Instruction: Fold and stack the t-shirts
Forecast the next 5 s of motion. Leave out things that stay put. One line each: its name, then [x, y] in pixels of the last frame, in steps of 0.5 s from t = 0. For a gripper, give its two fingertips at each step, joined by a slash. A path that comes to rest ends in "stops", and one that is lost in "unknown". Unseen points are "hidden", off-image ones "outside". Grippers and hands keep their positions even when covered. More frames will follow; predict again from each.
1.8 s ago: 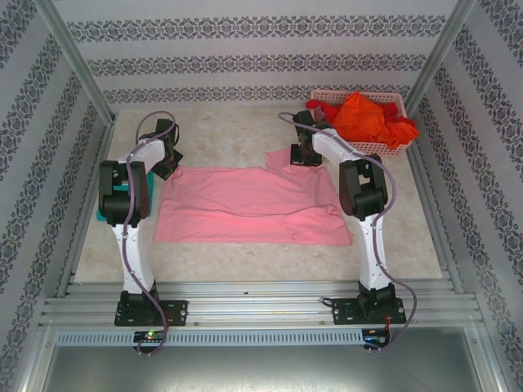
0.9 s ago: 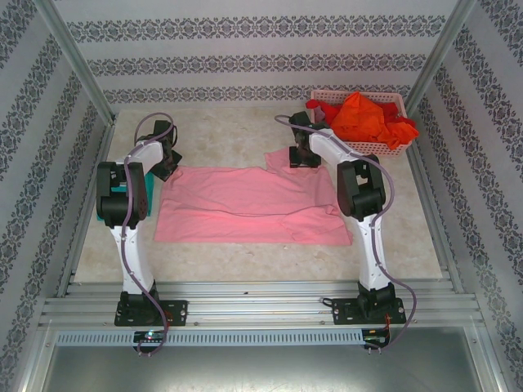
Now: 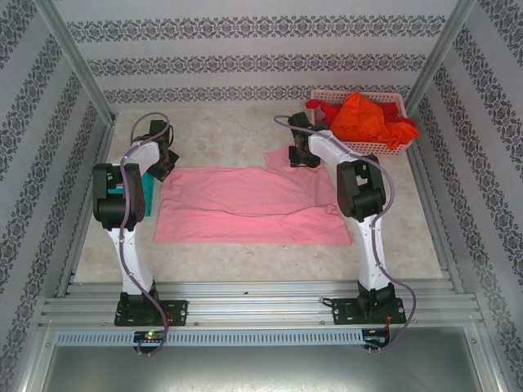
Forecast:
pink t-shirt: [253, 203] [253, 202] [253, 202] [252, 201] [252, 200] [251, 198] [251, 206] [252, 213] [253, 218] stops
robot's left gripper: [165, 171]/[165, 171] [165, 171]/[165, 171] [165, 170]/[165, 170] [160, 167]/[160, 167] [161, 167]/[161, 167] [159, 160]/[159, 160] [159, 173]/[159, 173] [159, 187]/[159, 187] [159, 196]/[159, 196] [158, 212]/[158, 212] [157, 210]/[157, 210]
robot's right gripper: [298, 164]/[307, 164] [307, 160]/[316, 161] [302, 163]/[311, 163] [298, 165]/[298, 165] [307, 152]/[307, 152] [309, 159]/[309, 159] [316, 170]/[316, 170] [322, 190]/[322, 190] [330, 213]/[330, 213] [326, 220]/[326, 220] [317, 193]/[317, 193]

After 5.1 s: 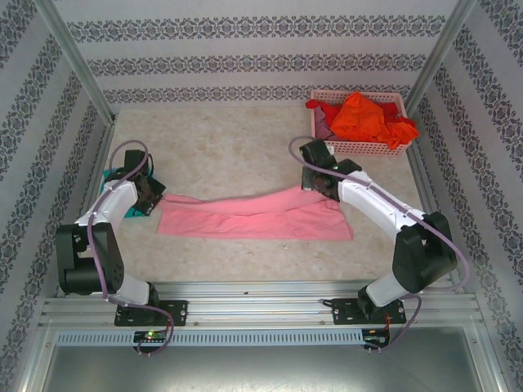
robot's left gripper: [155, 201]/[155, 201] [154, 201]/[154, 201] [155, 215]/[155, 215] [154, 222]/[155, 221] [158, 213]/[170, 201] [170, 213]/[175, 208] stops
robot's right gripper: [317, 179]/[317, 179] [321, 188]/[321, 188] [325, 211]/[325, 211] [318, 215]/[327, 216] [322, 195]/[336, 198] [328, 201]/[328, 201] [324, 208]/[338, 211] [325, 199]/[325, 199] [323, 211]/[336, 215] [324, 201]/[324, 201] [332, 224]/[332, 224]

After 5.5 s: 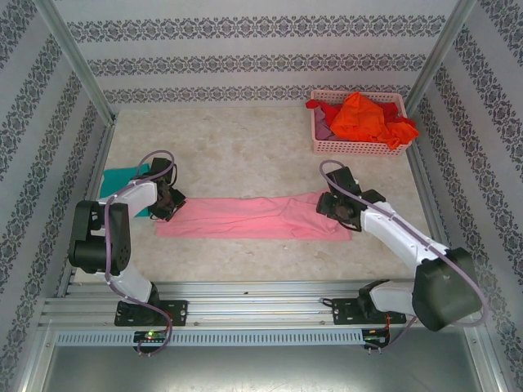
pink t-shirt: [253, 217] [252, 212] [246, 207] [233, 205] [226, 203] [225, 199] [224, 195] [225, 190] [230, 187] [235, 183] [237, 183]
robot's left gripper: [172, 214]/[178, 207] [175, 214]/[182, 206] [170, 227]/[179, 218] [168, 240]/[178, 229] [164, 217]/[177, 208] [158, 233]/[178, 219] [176, 240]/[184, 236] [197, 255]/[203, 251] [226, 241]/[233, 236] [209, 236]/[221, 229] [205, 244]/[210, 241]
robot's right gripper: [324, 207]/[338, 212] [317, 206]/[328, 210] [295, 172]/[305, 175] [269, 150]/[280, 152] [286, 160]/[293, 164] [261, 141]/[268, 144] [256, 138]/[262, 142] [262, 139]/[270, 143] [267, 140]/[275, 144] [250, 142]/[258, 145] [247, 140]/[254, 144]

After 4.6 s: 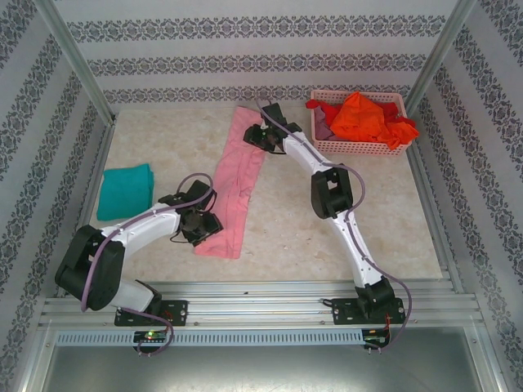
pink t-shirt: [236, 182] [238, 183] [239, 184] [239, 184] [239, 184] [240, 184] [245, 187] [248, 184] [248, 174] [248, 170] [248, 170]
robot's left gripper: [205, 238]/[217, 231] [206, 245]/[211, 242] [205, 242]/[217, 235] [173, 224]/[190, 209] [174, 224]/[191, 209] [174, 227]/[191, 211] [175, 226]/[192, 210] [179, 221]/[195, 206] stops
robot's right gripper: [248, 139]/[256, 143] [248, 143]/[256, 146] [260, 150]/[273, 151] [234, 228]/[241, 212] [221, 255]/[223, 239] [225, 258]/[225, 250] [235, 257]/[235, 257] [246, 244]/[246, 244] [242, 197]/[242, 197] [240, 182]/[240, 182] [244, 184]/[244, 184]

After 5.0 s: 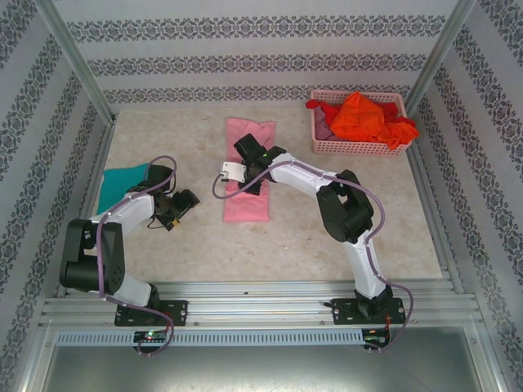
pink t-shirt: [248, 170] [248, 170] [248, 170] [248, 170] [250, 193] [251, 195] [251, 195] [251, 195] [252, 197] [256, 206] [257, 207]
robot's left gripper: [179, 220]/[195, 205] [184, 217]/[201, 203] [228, 191]/[234, 188] [233, 194]/[236, 193] [236, 219]/[240, 216] [209, 206]/[223, 195] [190, 210]/[206, 196] [189, 213]/[206, 200] [192, 213]/[208, 199] [215, 190]/[226, 182] [225, 176]/[230, 173]
robot's right gripper: [244, 184]/[244, 184] [242, 186]/[248, 168] [263, 168]/[274, 162] [252, 174]/[257, 173] [258, 199]/[265, 197] [255, 220]/[266, 201] [249, 254]/[249, 239] [250, 255]/[249, 243] [252, 247]/[252, 246] [260, 256]/[260, 255] [264, 253]/[263, 252]

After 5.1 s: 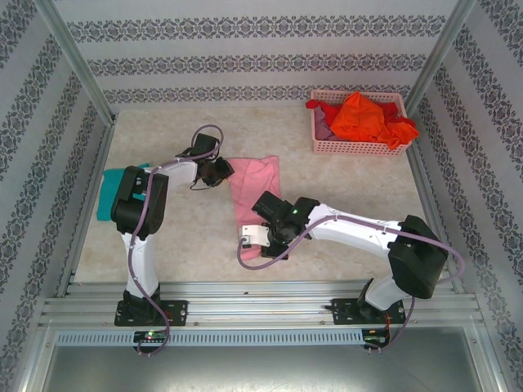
pink t-shirt: [257, 207] [259, 206] [261, 200] [260, 194] [260, 189] [260, 187] stops
robot's left gripper: [226, 176]/[230, 173] [231, 176]/[231, 176] [235, 179]/[235, 179] [234, 179]/[234, 179] [234, 179]/[234, 179] [234, 179]/[234, 179] [234, 179]/[234, 179] [222, 187]/[231, 180] [230, 177]/[243, 170] [236, 178]/[243, 174] [240, 176]/[241, 175]
robot's right gripper: [264, 252]/[264, 252] [263, 250]/[263, 249] [261, 227]/[261, 226] [258, 185]/[258, 185] [255, 167]/[255, 167] [256, 164]/[257, 164] [255, 166]/[258, 155] [265, 146]/[279, 134] [270, 159]/[286, 160] [266, 167]/[276, 169] [261, 167]/[265, 168]

